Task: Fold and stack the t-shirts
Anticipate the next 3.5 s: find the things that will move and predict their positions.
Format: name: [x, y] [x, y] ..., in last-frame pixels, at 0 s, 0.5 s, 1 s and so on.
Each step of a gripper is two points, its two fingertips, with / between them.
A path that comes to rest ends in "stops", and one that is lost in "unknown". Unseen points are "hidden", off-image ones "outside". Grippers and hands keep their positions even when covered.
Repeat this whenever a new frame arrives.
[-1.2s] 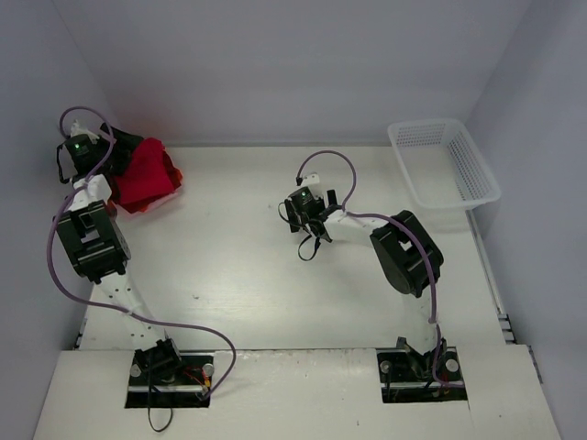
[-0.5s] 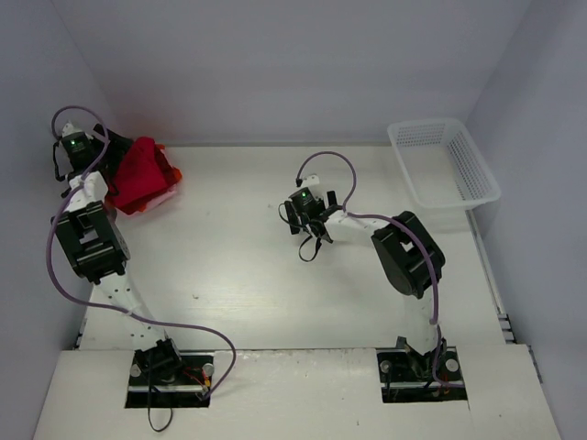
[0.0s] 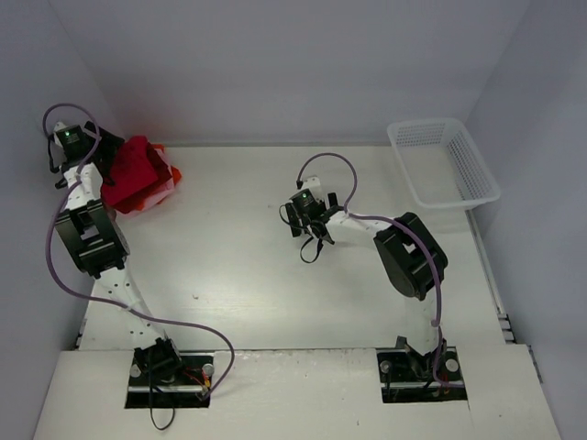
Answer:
left gripper: [127, 140]/[113, 162] [139, 141]/[124, 162] [143, 134]/[128, 157] [128, 100]/[115, 126] [160, 108]/[145, 132] [215, 155]/[192, 175] [237, 179]/[210, 194] [244, 196]/[221, 209]
right gripper: [295, 235]/[333, 195] [294, 236]/[331, 196] [292, 238]/[328, 196] [289, 238]/[324, 196] [285, 234]/[322, 191] [284, 225]/[325, 182] [288, 216]/[335, 174] [308, 213]/[360, 171]

